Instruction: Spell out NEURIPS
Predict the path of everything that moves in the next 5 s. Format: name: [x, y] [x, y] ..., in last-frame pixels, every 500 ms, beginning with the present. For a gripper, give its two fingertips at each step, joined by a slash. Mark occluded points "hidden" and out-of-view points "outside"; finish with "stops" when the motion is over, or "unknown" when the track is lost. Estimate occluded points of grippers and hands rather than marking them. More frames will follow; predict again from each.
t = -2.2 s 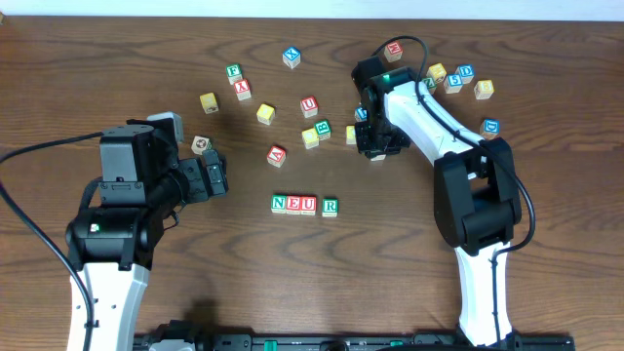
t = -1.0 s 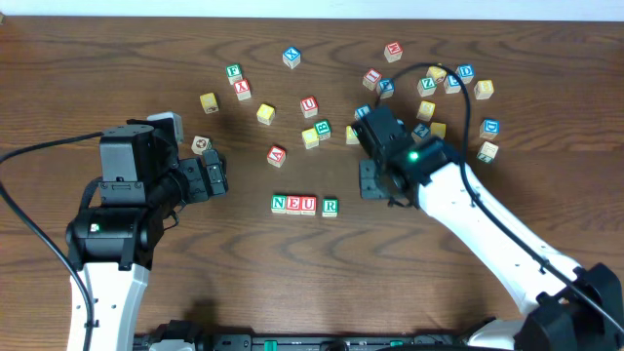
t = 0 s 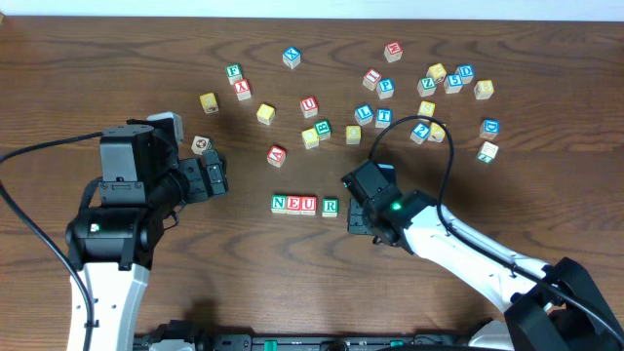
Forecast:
right gripper: [353, 220]/[372, 220] [348, 219]/[368, 219] [343, 217]/[363, 217] [339, 216]/[359, 216] [336, 216]/[356, 216] stops

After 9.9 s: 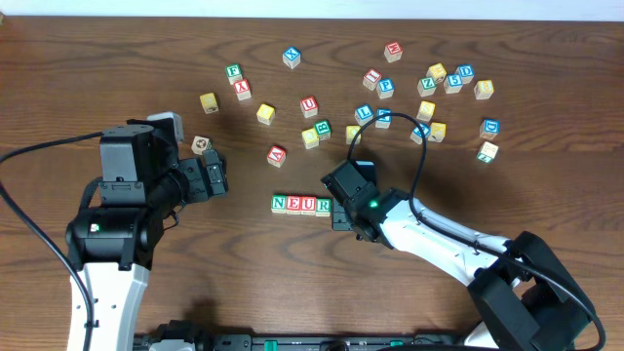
right gripper: [336, 215]/[356, 215] [336, 215]/[356, 215] [338, 214]/[358, 214] [346, 214]/[366, 215] [353, 217]/[373, 220] [350, 218]/[370, 222] [345, 218]/[366, 222] [342, 217]/[363, 221] [341, 216]/[361, 220] stops

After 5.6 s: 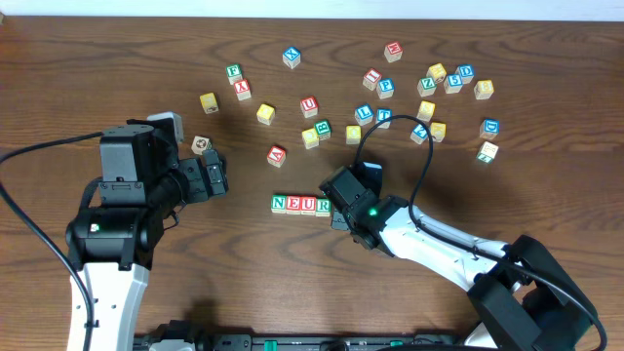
right gripper: [336, 214]/[357, 216] [335, 212]/[356, 215] [334, 212]/[355, 214] [333, 212]/[354, 214] [333, 212]/[354, 213] [333, 212]/[354, 213] [336, 209]/[356, 210] [343, 202]/[364, 203] [350, 194]/[371, 196] [362, 183]/[384, 186] [382, 163]/[406, 167]

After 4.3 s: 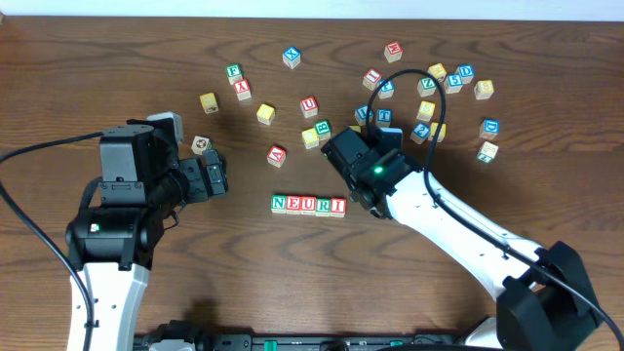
right gripper: [355, 189]/[376, 191] [375, 171]/[398, 175] [396, 140]/[422, 143] [395, 120]/[421, 120] [388, 103]/[414, 100] [382, 85]/[406, 80] [378, 83]/[403, 78] [376, 85]/[400, 80] stops

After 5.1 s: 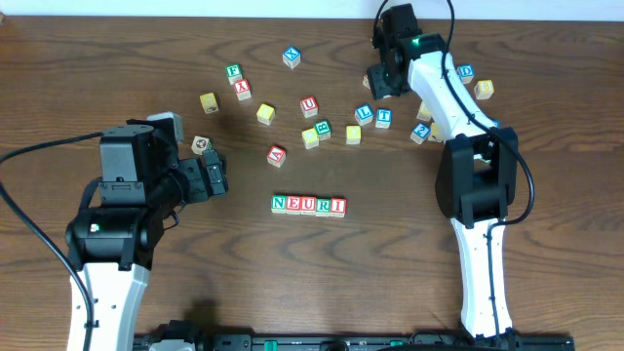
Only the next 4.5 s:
right gripper: [374, 88]/[398, 83] [376, 91]/[398, 87] [376, 91]/[397, 87] [376, 91]/[397, 87] [376, 92]/[396, 88] [376, 92]/[395, 88] [377, 92]/[395, 88] [380, 90]/[398, 87] [388, 85]/[407, 82] [388, 110]/[408, 108]

